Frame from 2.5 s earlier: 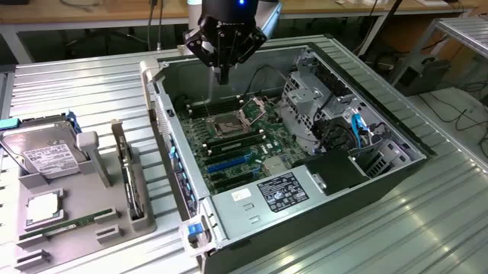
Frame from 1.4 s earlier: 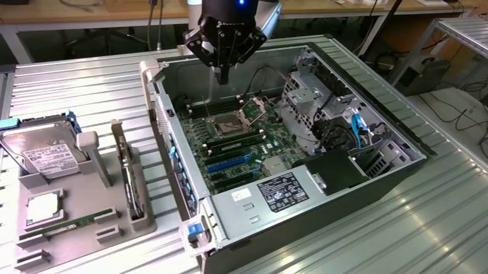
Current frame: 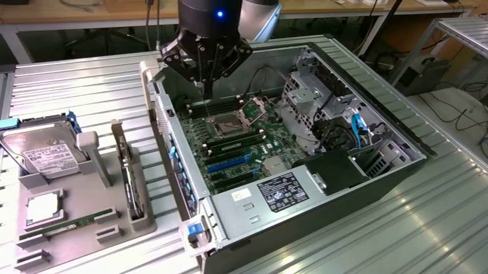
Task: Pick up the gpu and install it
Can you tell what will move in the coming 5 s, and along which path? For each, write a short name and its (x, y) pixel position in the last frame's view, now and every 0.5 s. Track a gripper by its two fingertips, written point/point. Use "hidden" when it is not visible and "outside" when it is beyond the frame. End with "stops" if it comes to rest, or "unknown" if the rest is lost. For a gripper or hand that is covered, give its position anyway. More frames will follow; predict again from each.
gripper: (206, 96)/(206, 96) (195, 102)/(195, 102) (180, 108)/(180, 108) (164, 115)/(163, 115) (143, 123)/(143, 123) (121, 133)/(120, 133) (114, 137)/(114, 137) (114, 137)/(114, 138) (114, 137)/(114, 138) (120, 137)/(109, 139) (126, 138)/(103, 143)

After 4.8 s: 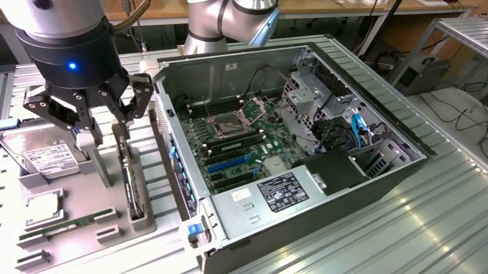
gripper: (126, 136)/(102, 141) (127, 141)/(104, 146) (129, 148)/(106, 152) (130, 153)/(108, 157) (132, 158)/(110, 162) (133, 161)/(112, 166) (134, 165)/(113, 169) (135, 168)/(115, 172) (136, 171)/(116, 175) (138, 173)/(118, 178) (138, 175)/(118, 179)

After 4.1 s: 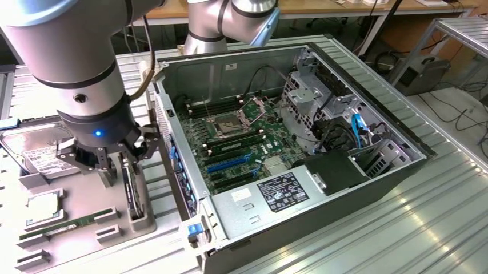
gripper: (137, 171)/(116, 176) (138, 174)/(118, 178) (138, 175)/(119, 179) (138, 176)/(119, 180) (137, 178)/(118, 182) (137, 179)/(118, 183) (137, 179)/(119, 183) (133, 180)/(123, 182) (134, 180)/(124, 182) stops

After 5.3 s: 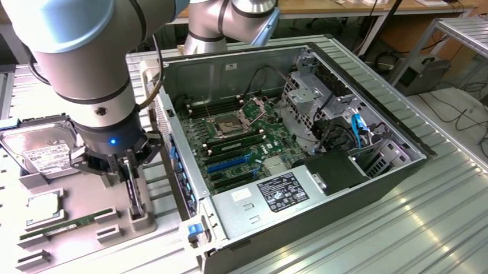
graphics card: (131, 174) (130, 168) (128, 162) (127, 157) (125, 149) (125, 137) (128, 124) (134, 111) (151, 98) (171, 86) (190, 85)
gripper: (137, 175)/(127, 178) (136, 171)/(126, 174) (133, 163)/(123, 166) (131, 154)/(120, 157) (129, 145)/(118, 148) (129, 134)/(117, 137) (131, 118)/(118, 121) (139, 105)/(125, 107) (152, 90)/(139, 92) (172, 76)/(159, 78) (192, 73)/(179, 75)

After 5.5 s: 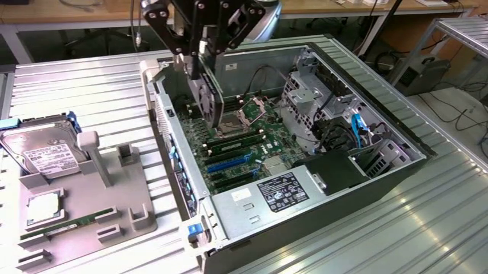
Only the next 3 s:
graphics card: (204, 86) (225, 89) (242, 91) (252, 92) (260, 94) (263, 96) (265, 98)
gripper: (209, 75)/(197, 77) (226, 77)/(215, 79) (243, 79)/(233, 80) (255, 81)/(245, 82) (264, 84)/(255, 85) (269, 87)/(260, 89) (270, 89)/(261, 90)

